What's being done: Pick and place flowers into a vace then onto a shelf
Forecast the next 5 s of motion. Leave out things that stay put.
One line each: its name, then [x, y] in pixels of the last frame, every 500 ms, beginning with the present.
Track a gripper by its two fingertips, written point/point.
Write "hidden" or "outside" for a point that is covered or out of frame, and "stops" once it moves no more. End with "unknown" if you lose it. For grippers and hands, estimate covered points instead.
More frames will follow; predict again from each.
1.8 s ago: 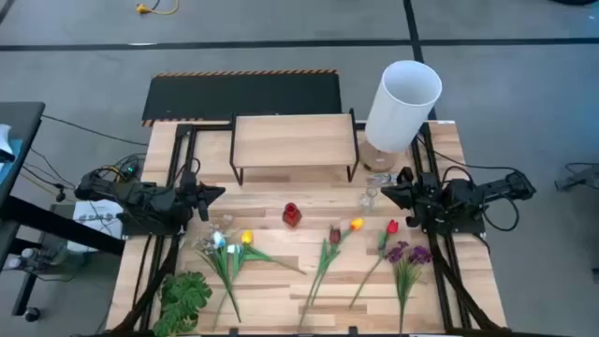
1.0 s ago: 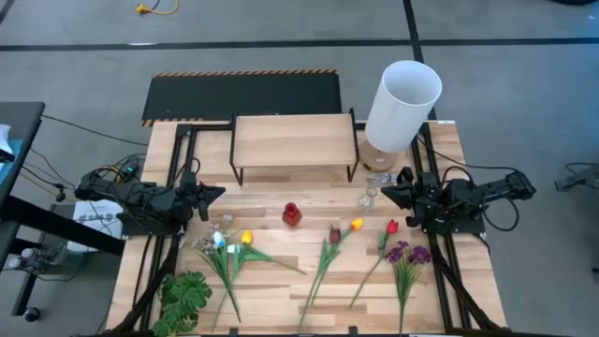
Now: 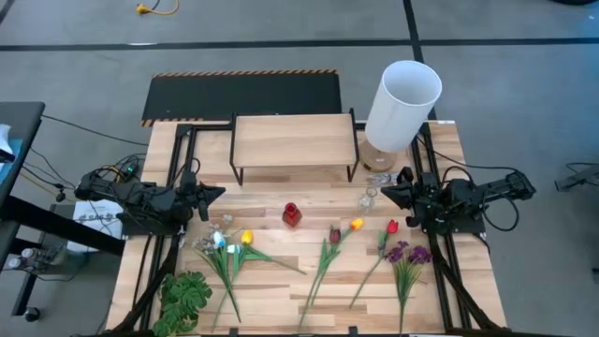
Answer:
robot's left gripper: [226, 190]/[226, 190] [226, 190]/[226, 190] [225, 189]/[225, 189] [222, 177]/[222, 177] [208, 174]/[208, 174] [220, 179]/[220, 179] [221, 180]/[221, 180] [223, 183]/[223, 183] stops
robot's right gripper: [380, 190]/[380, 190] [380, 190]/[380, 190] [380, 190]/[380, 190] [390, 179]/[390, 179] [421, 169]/[421, 169] [383, 188]/[383, 188] [385, 197]/[385, 197] [387, 209]/[387, 209] [380, 215]/[380, 215] [375, 210]/[379, 209] [366, 201]/[381, 198]

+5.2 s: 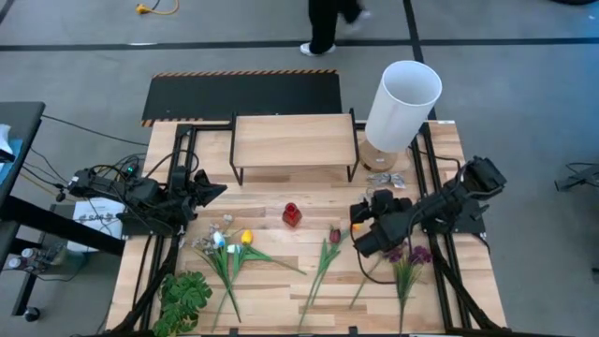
clear glass vase: [368, 199] hidden hidden hidden hidden hidden hidden hidden hidden [324, 139] [324, 139]
robot's left gripper: [227, 188]/[227, 188] [227, 188]/[227, 188] [228, 189]/[228, 189] [229, 191]/[229, 191] [232, 199]/[232, 199] stops
robot's right gripper: [365, 197]/[380, 195] [359, 196]/[374, 195] [364, 193]/[370, 192] [363, 194]/[370, 193] [350, 200]/[356, 197] [323, 183]/[329, 179] [316, 139]/[323, 136] [320, 128]/[326, 125] [321, 128]/[331, 125] [318, 134]/[329, 129] [319, 146]/[328, 140]

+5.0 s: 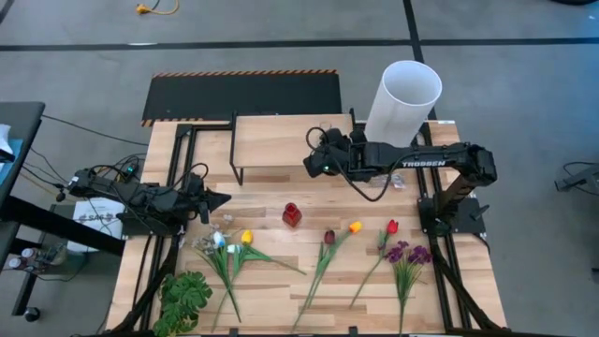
robot's left gripper: [232, 197]/[232, 197] [232, 197]/[232, 197] [231, 194]/[231, 194] [232, 194]/[232, 194] [234, 196]/[234, 196] [254, 205]/[254, 205] [276, 215]/[277, 216] [272, 206]/[277, 216] [281, 211]/[288, 222] [286, 209]/[294, 219] [292, 204]/[300, 213]
robot's right gripper: [319, 146]/[329, 141] [321, 169]/[328, 164] [328, 205]/[328, 205] [350, 229]/[350, 229] [354, 241]/[354, 241] [368, 234]/[368, 234] [370, 234]/[370, 234] [373, 237]/[373, 237] [374, 239]/[374, 239] stops

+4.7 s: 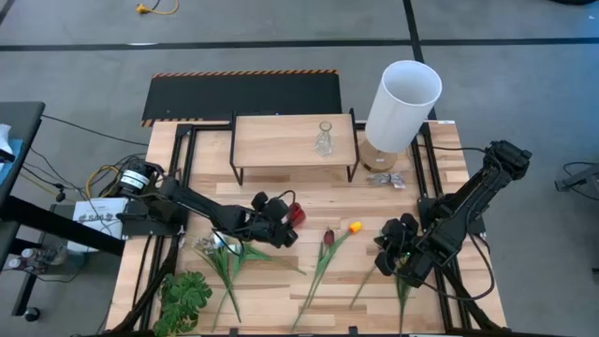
red glass vase: [295, 215] [295, 214] [296, 212] [298, 213] [307, 225] [310, 227] [301, 213] [268, 126] [264, 128] [261, 130] [261, 132]
robot's left gripper: [288, 208]/[296, 217] [294, 203]/[302, 212] [295, 201]/[303, 210] [297, 203]/[302, 209] [307, 213]/[311, 219] [321, 233]/[322, 241] [297, 191]/[299, 200] [275, 134]/[280, 142] [268, 113]/[274, 119] [263, 120]/[269, 125] [261, 119]/[268, 124]
robot's right gripper: [375, 240]/[375, 240] [375, 241]/[375, 241] [374, 240]/[374, 240] [374, 239]/[374, 239] [374, 239]/[374, 239] [374, 239]/[374, 239] [372, 235]/[372, 235] [371, 235]/[371, 235] [363, 233]/[363, 233] stops

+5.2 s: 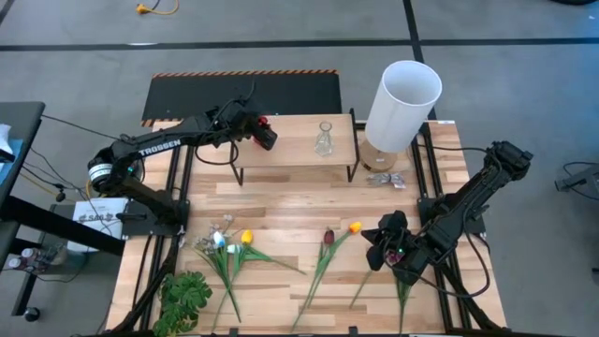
robot's left gripper: [262, 120]/[270, 126] [261, 120]/[268, 126] [259, 121]/[266, 127] [258, 124]/[265, 130] [257, 127]/[267, 135] [256, 134]/[266, 143] [254, 133]/[264, 142] [240, 142]/[250, 151] [236, 172]/[244, 182] [239, 206]/[243, 215] [239, 207]/[243, 216]
robot's right gripper: [361, 233]/[361, 233] [361, 233]/[361, 233] [361, 233]/[361, 233] [361, 233]/[361, 233] [361, 233]/[361, 233] [361, 233]/[361, 233] [361, 233]/[361, 233] [361, 233]/[361, 233] [351, 234]/[351, 234] [363, 260]/[363, 260] [393, 286]/[393, 286]

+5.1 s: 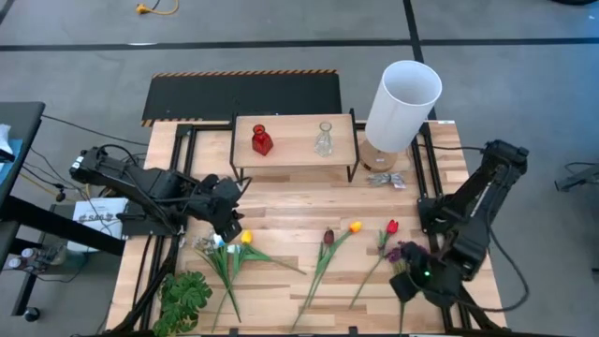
purple flower bunch: [406, 276] [406, 276] [406, 276] [406, 276] [406, 276] [405, 275] [391, 273] [376, 264] [346, 236] [326, 219] [305, 218]
robot's left gripper: [239, 207]/[244, 216] [251, 218]/[253, 229] [249, 226]/[249, 238] [251, 226]/[251, 237] [252, 226]/[252, 238] [252, 227]/[252, 238] [252, 227]/[252, 238] [253, 224]/[253, 236] [279, 235]/[278, 246] [285, 224]/[282, 234] [290, 230]/[285, 240]
robot's right gripper: [399, 287]/[399, 287] [406, 301]/[406, 301] [401, 297]/[406, 296] [402, 295]/[414, 291] [395, 301]/[405, 298] [395, 299]/[401, 297] [395, 297]/[395, 297] [392, 293]/[392, 293] [350, 261]/[350, 261] [327, 245]/[327, 245] [308, 243]/[308, 243]

